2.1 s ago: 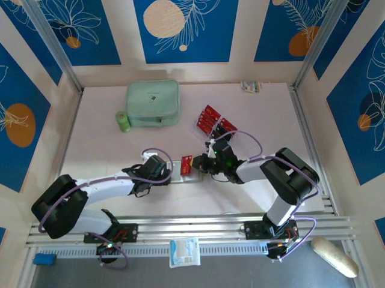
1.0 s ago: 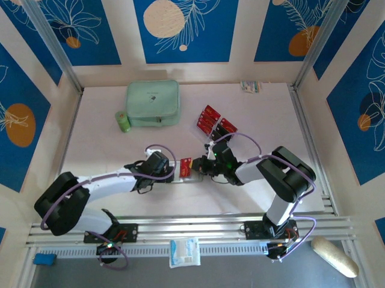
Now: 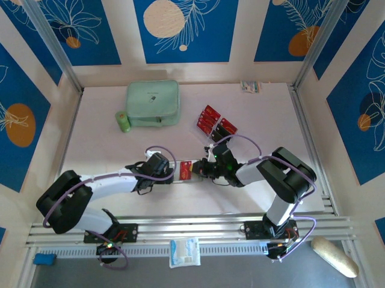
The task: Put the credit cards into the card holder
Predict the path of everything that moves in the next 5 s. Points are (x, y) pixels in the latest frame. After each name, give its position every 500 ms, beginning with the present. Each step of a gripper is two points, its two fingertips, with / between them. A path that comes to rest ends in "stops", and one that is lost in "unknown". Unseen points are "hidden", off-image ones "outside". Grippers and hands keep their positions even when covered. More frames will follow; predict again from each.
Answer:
red credit card: (185, 170) (185, 171) (182, 171) (180, 171) (179, 172) (175, 173) (174, 173) stops
robot's right gripper: (191, 168)/(191, 169) (191, 169)/(191, 169) (188, 169)/(188, 169) (183, 169)/(187, 171) (184, 166)/(185, 166) (179, 171)/(179, 171) (177, 172)/(177, 172) (180, 169)/(181, 169) (177, 171)/(177, 171) (176, 171)/(177, 171) (179, 164)/(182, 165)

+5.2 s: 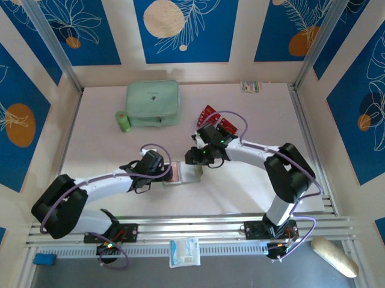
robot's left gripper: (147, 172)/(167, 171) (147, 172)/(167, 171) (148, 170)/(168, 168) (148, 171)/(168, 169) (147, 172)/(167, 170) (147, 172)/(167, 170) (147, 172)/(167, 170) (147, 171)/(167, 170) (155, 162)/(175, 160) (168, 164)/(188, 163) (168, 169)/(188, 170)
robot's right gripper: (187, 162)/(193, 162) (198, 164)/(204, 164) (209, 165)/(209, 165) (206, 162)/(207, 162) (189, 166)/(189, 166) (186, 167)/(186, 167) (184, 170)/(184, 170) (183, 170)/(183, 170) (186, 163)/(186, 164) (194, 159)/(194, 159) (194, 166)/(194, 166)

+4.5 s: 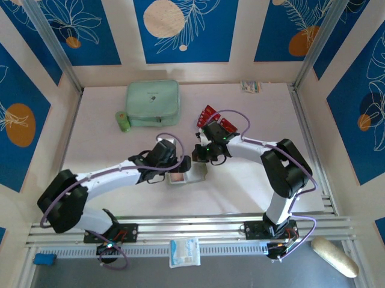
robot's left gripper: (167, 163)/(187, 162) (169, 169)/(188, 170) (166, 171)/(185, 172) (166, 171)/(184, 172) (166, 171)/(183, 171) (166, 171)/(183, 172) (166, 171)/(182, 172) (162, 169)/(181, 170) (146, 171)/(167, 168) (136, 175)/(157, 171) (142, 177)/(163, 174)
robot's right gripper: (194, 159)/(194, 159) (194, 166)/(195, 166) (192, 167)/(192, 167) (191, 164)/(197, 165) (190, 164)/(196, 165) (190, 160)/(199, 162) (190, 163)/(199, 166) (185, 164)/(194, 167) (174, 163)/(184, 166) (168, 164)/(177, 168) (168, 162)/(177, 167)

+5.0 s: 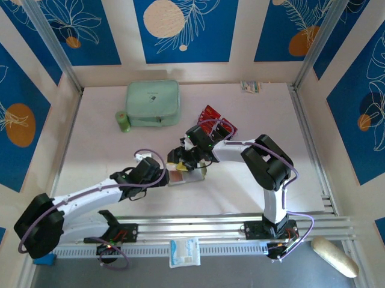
black credit card: (219, 136) hidden hidden hidden (219, 136) (219, 136) (219, 136) (219, 136) (218, 136) (212, 137) (204, 144)
robot's left gripper: (143, 177)/(163, 174) (150, 176)/(170, 174) (150, 175)/(170, 173) (150, 175)/(170, 173) (150, 175)/(170, 174) (150, 175)/(170, 174) (149, 175)/(170, 174) (149, 175)/(170, 174) (149, 175)/(170, 174) (151, 174)/(171, 173) (158, 164)/(178, 164)
robot's right gripper: (168, 162)/(177, 167) (170, 161)/(178, 165) (189, 150)/(200, 153) (206, 163)/(209, 163) (210, 166)/(217, 167) (213, 148)/(221, 148) (215, 136)/(224, 134) (217, 136)/(224, 134) (219, 136)/(219, 136) (214, 133)/(214, 132) (209, 145)/(209, 145)

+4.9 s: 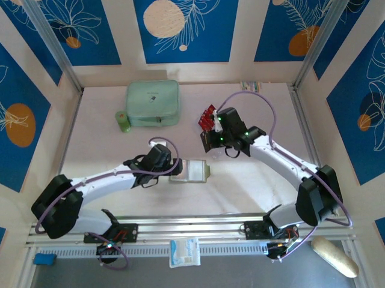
black credit card: (206, 142) (199, 153) (194, 161) (189, 163) (190, 165) (189, 165) (189, 167) (189, 169) (189, 170) stops
robot's left gripper: (157, 164)/(177, 164) (156, 168)/(176, 169) (153, 171)/(174, 172) stops
robot's right gripper: (210, 138)/(210, 138) (207, 160)/(207, 160) (199, 159)/(199, 159) (195, 160)/(195, 160) (195, 163)/(195, 163) (195, 163)/(195, 163) (194, 164)/(194, 164) (195, 168)/(195, 168) (196, 169)/(197, 169) (196, 169)/(196, 169) (193, 169)/(193, 169)

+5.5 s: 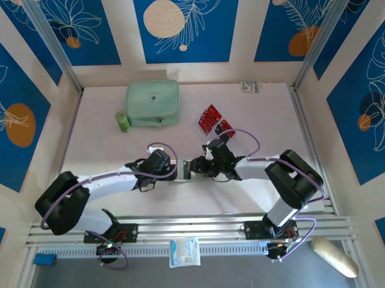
black credit card: (185, 170) (184, 171) (181, 171) (179, 171) stops
robot's left gripper: (151, 170)/(172, 170) (146, 171)/(166, 170) (145, 172)/(165, 171) (144, 172)/(165, 171) stops
robot's right gripper: (190, 167)/(196, 169) (188, 163)/(190, 164) (183, 170)/(183, 170) (184, 167)/(184, 167) (188, 169)/(188, 169) (184, 169)/(184, 169) (182, 170)/(182, 170) (182, 168)/(183, 168) (186, 166)/(186, 166) (187, 169)/(187, 169) (184, 168)/(184, 168)

